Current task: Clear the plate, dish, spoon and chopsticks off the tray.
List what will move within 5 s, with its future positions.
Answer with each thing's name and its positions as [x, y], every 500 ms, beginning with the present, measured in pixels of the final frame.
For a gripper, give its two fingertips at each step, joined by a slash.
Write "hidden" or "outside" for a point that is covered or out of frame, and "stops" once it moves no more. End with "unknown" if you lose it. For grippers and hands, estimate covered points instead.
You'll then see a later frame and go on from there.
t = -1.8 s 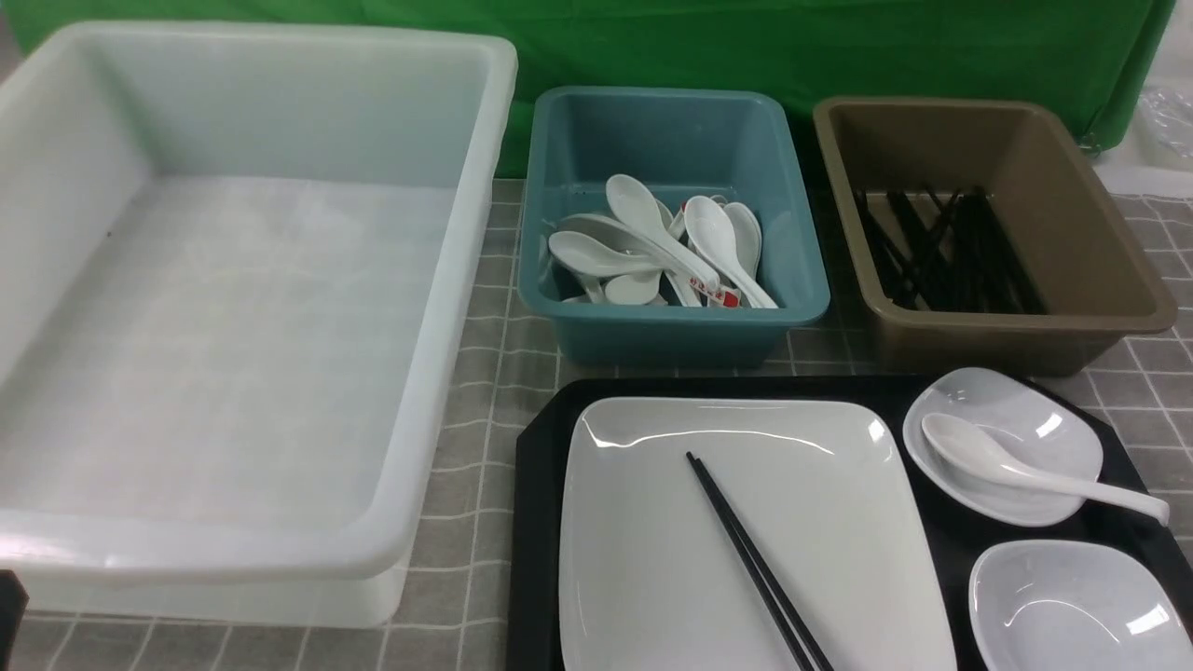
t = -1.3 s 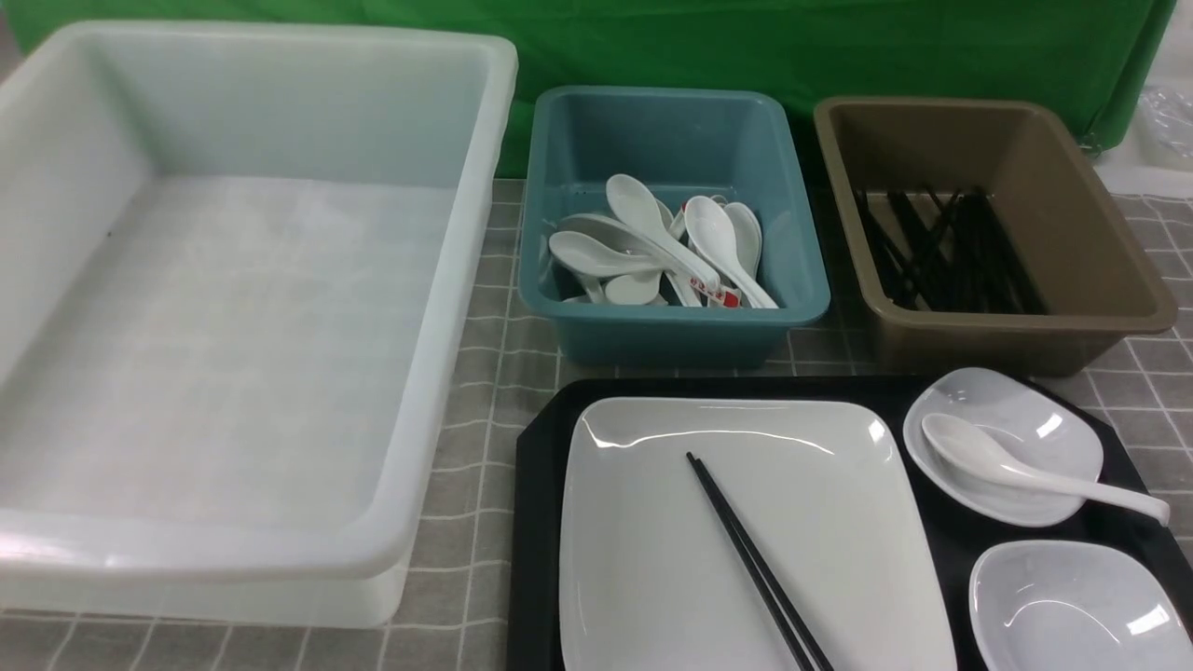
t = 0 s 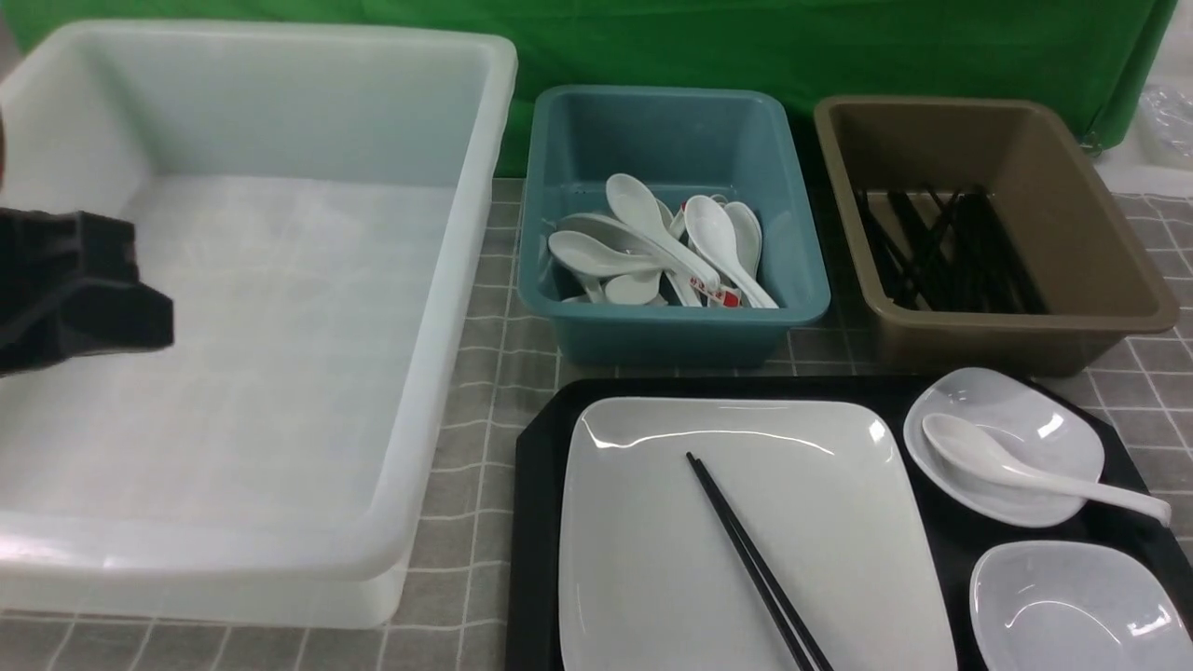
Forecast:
white soup spoon: [1029, 466] [1029, 466] [1029, 466] [1032, 469] [1022, 467] [972, 403] [781, 95] [695, 172] [664, 214] stops
pair of black chopsticks: [764, 572] [764, 572] [764, 572] [764, 572] [764, 572] [764, 572] [764, 572] [764, 572] [764, 572] [767, 572] [807, 482]
robot's left gripper: [157, 319]/[157, 318] [518, 418]/[518, 418] [721, 411]/[721, 411] [723, 400]/[723, 401] [724, 399]/[724, 399] [686, 341]/[687, 341] [595, 175]/[596, 175] [586, 312]/[587, 312] [557, 361]/[558, 361] stops
robot's right gripper: outside [1108, 425]/[1119, 420] [1033, 460]/[1069, 436] [1018, 486]/[1065, 454] [1038, 482]/[1053, 472] [994, 434]/[1007, 428] [773, 78]/[788, 74] [798, 117]/[848, 102] [832, 485]/[887, 452] [758, 635]/[815, 600] [778, 569]/[795, 557]

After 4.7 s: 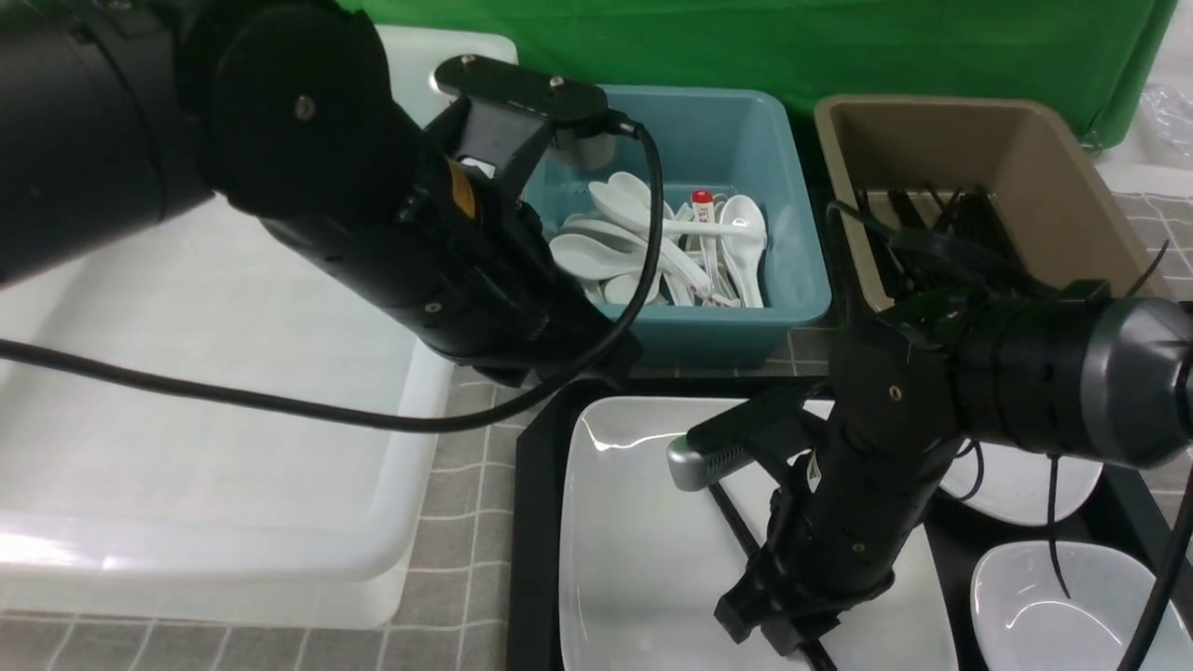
pair of black chopsticks: [768, 572] [833, 421] [983, 117] [982, 141] [977, 252] [977, 259] [977, 259] [977, 259] [977, 259] hidden [977, 259]
small white dish: [1079, 617] [1079, 617] [1079, 617] [1079, 617] [1079, 617] [1080, 617] [1085, 612] [1098, 587] [850, 183] [242, 291] [269, 404]
robot's left gripper: [558, 364]/[558, 364] [579, 329]/[579, 330] [711, 31]/[711, 31] [710, 192]/[710, 192] [690, 279]/[691, 279] [676, 356]/[676, 356] [708, 482]/[708, 483] [666, 426]/[666, 426] [311, 145]/[312, 145] outside [55, 380]/[55, 380]
robot's right gripper: [772, 635]/[803, 614] [802, 415]/[821, 405] [1003, 20]/[1025, 17] [947, 87]/[997, 83] [1062, 296]/[1083, 293] [971, 634]/[1058, 606] [969, 646]/[1052, 621] [1013, 583]/[1028, 577] [826, 164]/[836, 161] [197, 329]/[207, 321] [207, 471]/[248, 434]

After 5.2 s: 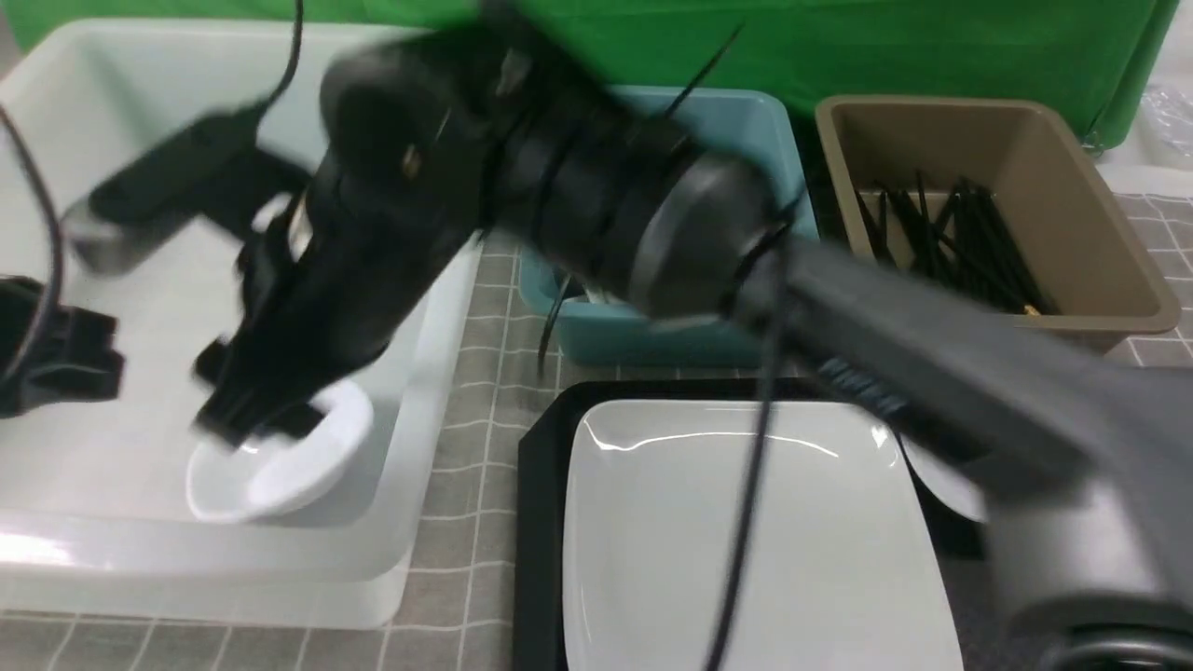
small white dish: [280, 449] [285, 456] [290, 463] [291, 464] stops
small white dish: [999, 451] [999, 451] [999, 451] [1024, 460] [1055, 472] [792, 168] [390, 306] [300, 426] [304, 451] stops
robot's left gripper: [106, 370]/[107, 370] [450, 425]/[450, 425] [556, 474]/[556, 474] [557, 469]/[557, 469] [558, 461]/[558, 461] [445, 227]/[445, 227] outside [14, 286]/[14, 286] [259, 308]/[259, 308] [586, 422]/[586, 422] [595, 430]/[595, 430]
robot's right gripper: [239, 427]/[306, 358] [893, 242]/[913, 228] [1016, 539]/[1078, 493] [965, 542]/[1018, 501] [1018, 483]/[1027, 477] [773, 176]/[782, 173] [254, 340]/[263, 332] [262, 466]/[304, 421] [647, 124]/[653, 120] [1011, 428]/[1032, 431] [891, 449]/[955, 456]

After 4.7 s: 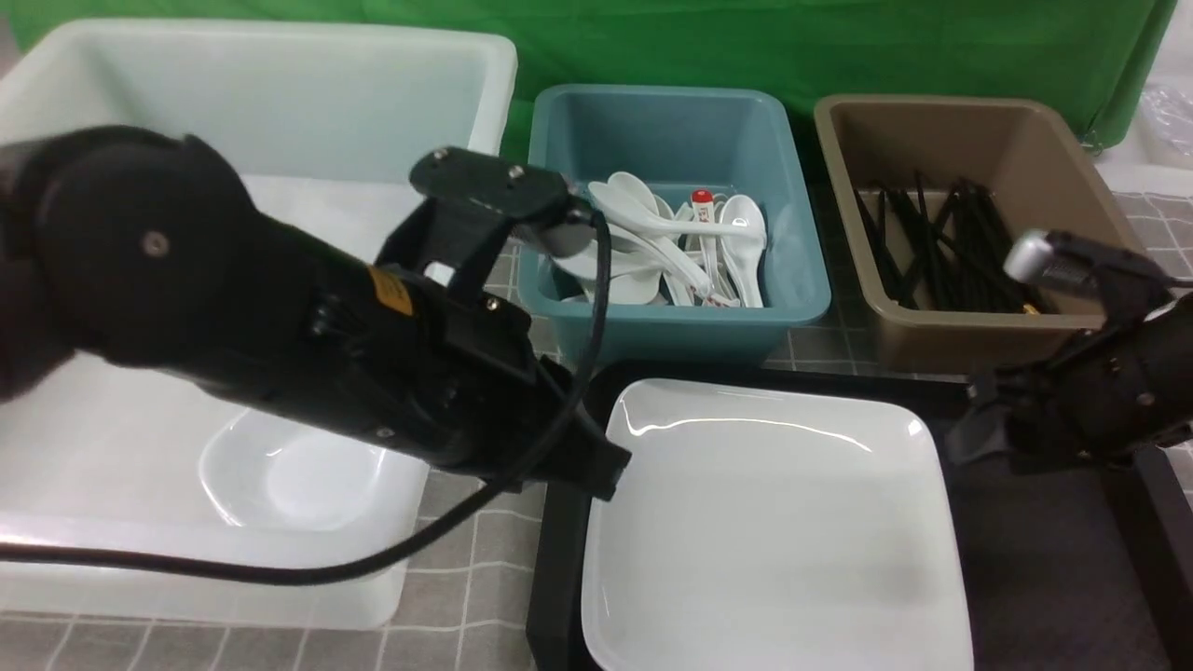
large white square plate: [775, 541] [770, 544] [774, 527] [807, 328] [369, 34] [259, 198] [263, 136] [270, 125] [297, 156] [274, 250] [240, 266]
robot's left gripper: [594, 446]/[594, 446] [604, 392]/[605, 392] [568, 372]/[568, 372] [322, 206]/[323, 206] [37, 143]/[37, 143] [50, 176]/[50, 176] [60, 182]/[60, 182] [63, 182]/[64, 182] [73, 193]/[73, 192] [78, 204]/[79, 204] [74, 207]/[75, 207]
robot's right gripper: [957, 449]/[1012, 459] [871, 445]/[918, 448] [905, 400]/[917, 400] [968, 144]/[976, 144] outside [378, 50]/[385, 48] outside outside outside [374, 19]/[403, 12] [371, 44]/[384, 39]

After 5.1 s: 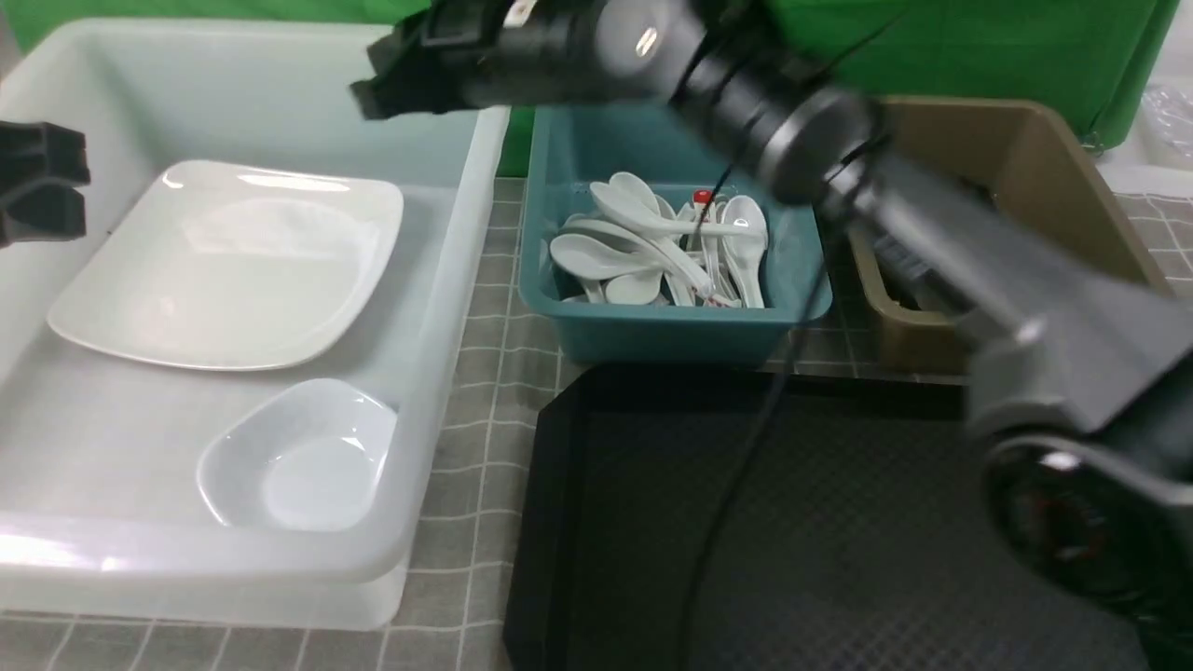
robot's left gripper: [71, 209]/[71, 209] [342, 267]/[342, 267] [457, 274]/[457, 274] [250, 445]/[250, 446] [175, 464]/[176, 465] [133, 441]/[133, 441] outside [12, 590]/[13, 590] stops
robot's right gripper: [387, 59]/[391, 57] outside outside outside outside outside outside outside outside outside outside

